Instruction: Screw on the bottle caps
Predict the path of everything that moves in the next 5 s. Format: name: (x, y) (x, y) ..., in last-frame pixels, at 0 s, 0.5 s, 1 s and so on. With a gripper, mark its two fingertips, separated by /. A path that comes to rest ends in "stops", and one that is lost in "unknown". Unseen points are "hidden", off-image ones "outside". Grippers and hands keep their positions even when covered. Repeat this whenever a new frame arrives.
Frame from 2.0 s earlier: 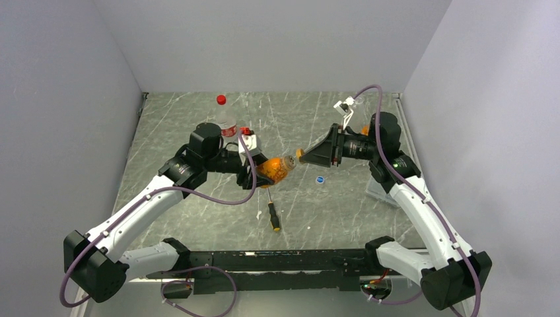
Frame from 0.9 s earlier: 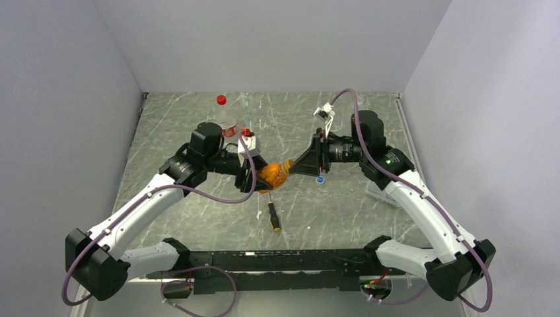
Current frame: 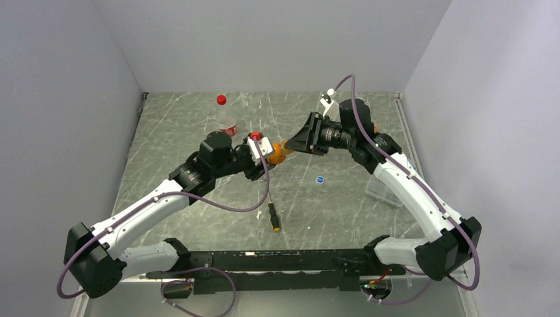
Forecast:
orange bottle: (276, 153) (279, 151) (276, 163) (274, 175) (271, 185) (270, 169) (272, 158) (272, 178) (271, 188) stops
orange bottle cap: (287, 145) (290, 145) (289, 155) (287, 166) (284, 174) (283, 161) (283, 152) (287, 172) (285, 179) stops
robot's left gripper: (269, 150)/(276, 165) (272, 147)/(280, 162) (270, 167)/(272, 182) (274, 182)/(271, 197) (274, 183)/(271, 197) (266, 166)/(269, 181) (262, 155)/(268, 170) (269, 172)/(269, 188) (272, 186)/(268, 200) stops
robot's right gripper: (285, 146)/(291, 148) (281, 141)/(296, 149) (297, 158)/(312, 145) (286, 180)/(292, 163) (282, 178)/(286, 170) (273, 159)/(281, 156) (272, 145)/(284, 147) (288, 161)/(306, 145) (284, 183)/(291, 164) (283, 188)/(287, 170) (283, 186)/(286, 176)

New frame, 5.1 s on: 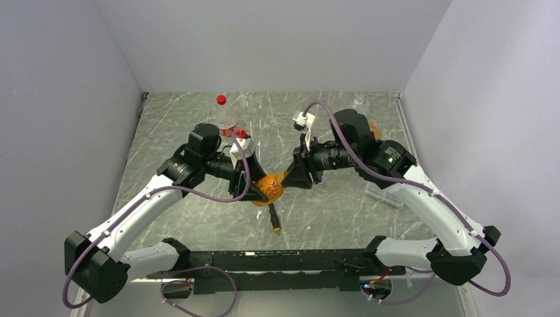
orange bottle: (270, 187) (265, 172) (263, 160) (263, 158) (263, 156) (258, 147) (254, 136) stops
orange bottle cap: (284, 176) hidden hidden hidden hidden hidden hidden hidden hidden (250, 130) (250, 130)
robot's left gripper: (272, 186)/(268, 199) (263, 168)/(266, 183) (262, 153)/(267, 169) (262, 155)/(267, 170) (262, 153)/(267, 169) (230, 142)/(251, 161) (184, 142)/(215, 149) (178, 142)/(210, 148) (179, 142)/(211, 148) (180, 143)/(211, 149) (198, 141)/(227, 150)
robot's right gripper: (281, 182)/(285, 173) (272, 160)/(280, 157) (268, 158)/(286, 154) (269, 149)/(283, 147) (270, 150)/(279, 149) (262, 131)/(273, 129) (253, 131)/(262, 128) (252, 133)/(261, 129) (247, 135)/(264, 128) (244, 132)/(265, 124) (303, 110)/(330, 111)

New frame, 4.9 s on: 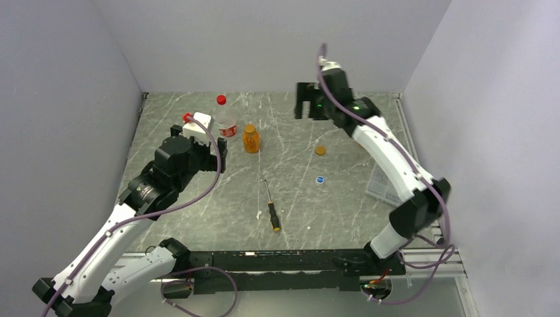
orange bottle: hidden (368, 136) (368, 136) (368, 136) (368, 136) (363, 145) (308, 154) (289, 152) (284, 148) (273, 144) (255, 140)
robot's left gripper: (197, 141)/(226, 150) (206, 140)/(233, 150) (207, 140)/(234, 150) (208, 141)/(235, 151) (210, 142)/(237, 152) (231, 141)/(253, 155) (266, 144)/(283, 165) (277, 142)/(291, 167) (282, 143)/(292, 160) (255, 140)/(267, 152) (248, 146)/(258, 159)
robot's right gripper: (295, 111)/(322, 111) (362, 118)/(382, 125) (369, 128)/(385, 135) (368, 124)/(381, 129) (369, 126)/(378, 130) (369, 136)/(379, 141) (312, 144)/(321, 147) (294, 141)/(302, 143) (292, 141)/(301, 143) (304, 124)/(328, 130) (314, 145)/(334, 146)

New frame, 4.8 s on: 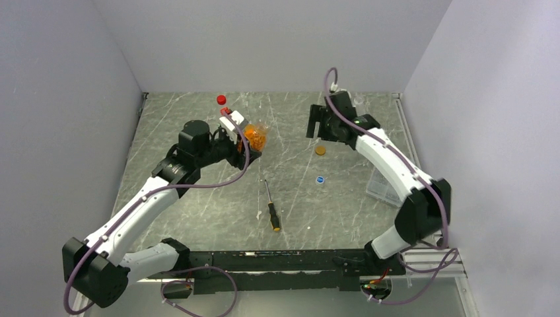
orange bottle: (255, 137) (255, 145) (255, 147) (258, 151) (264, 158) (268, 161) (269, 163) (270, 166) (270, 169) (269, 170) (269, 162)
orange bottle cap: (320, 151) (320, 151) (320, 151) (319, 149) (306, 140) (293, 147) (286, 152) (283, 157) (281, 160) (279, 160) (278, 152)
robot's left gripper: (249, 141)/(261, 153) (248, 149)/(258, 163) (249, 151)/(259, 164) (252, 153)/(261, 167) (260, 160)/(266, 174) (266, 163)/(268, 179) (268, 161)/(269, 178) (269, 165)/(269, 182) (268, 169)/(269, 185) (268, 170)/(269, 185) (268, 165)/(271, 179)
robot's right gripper: (310, 133)/(333, 136) (317, 149)/(333, 150) (315, 148)/(329, 149) (315, 148)/(323, 149) (305, 131)/(313, 132) (292, 139)/(296, 140) (281, 149)/(285, 148) (279, 153)/(282, 151) (276, 158)/(280, 155) (275, 158)/(280, 154) (273, 151)/(278, 148)

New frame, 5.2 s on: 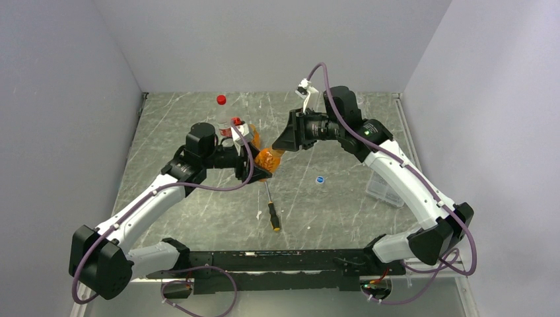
orange bottle: (269, 159) (268, 152) (271, 149) (277, 147) (276, 162) (277, 174) (277, 175) (274, 166) (267, 151) (266, 150) (268, 176)
orange bottle cap: (277, 149) (277, 142) (279, 139) (285, 137) (285, 152) (285, 162) (284, 163) (281, 155) (274, 141) (273, 141) (276, 164)
robot's left gripper: (267, 159)/(272, 173) (264, 151)/(272, 165) (264, 149)/(274, 163) (272, 144)/(282, 160) (278, 162)/(280, 180) (280, 175)/(277, 191) (280, 175)/(277, 192) (272, 157)/(276, 174) (261, 146)/(271, 160) (264, 146)/(272, 162) (272, 178)/(268, 194)
robot's right gripper: (273, 146)/(279, 144) (272, 139)/(279, 139) (273, 137)/(282, 140) (268, 127)/(292, 130) (284, 152)/(300, 139) (282, 169)/(290, 154) (282, 167)/(287, 159) (276, 151)/(284, 147) (269, 138)/(278, 138) (272, 134)/(298, 132) (281, 166)/(294, 150)

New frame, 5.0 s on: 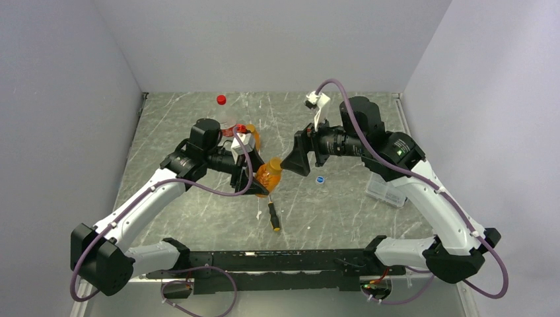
orange bottle: (269, 176) (265, 185) (265, 181) (265, 173) (260, 151) (259, 157) (264, 178) (264, 181) (264, 180) (263, 168) (261, 153)
orange bottle cap: (276, 164) (274, 171) (273, 167) (271, 160) (265, 139) (265, 144) (272, 165) (272, 167) (272, 166) (270, 155) (267, 142)
robot's left gripper: (272, 176)/(268, 192) (271, 184)/(265, 199) (271, 183)/(266, 198) (268, 170)/(268, 187) (253, 150)/(262, 165) (261, 158)/(265, 175) (270, 179)/(265, 195) (270, 182)/(264, 197) (270, 181)/(264, 197) (263, 161)/(267, 177) (257, 147)/(266, 163)
robot's right gripper: (282, 163)/(297, 147) (271, 176)/(278, 161) (269, 172)/(273, 163) (267, 161)/(274, 154) (257, 137)/(267, 135) (264, 132)/(288, 123) (273, 172)/(282, 148) (270, 176)/(277, 156) (269, 173)/(272, 163) (265, 153)/(272, 147) (262, 138)/(272, 136)

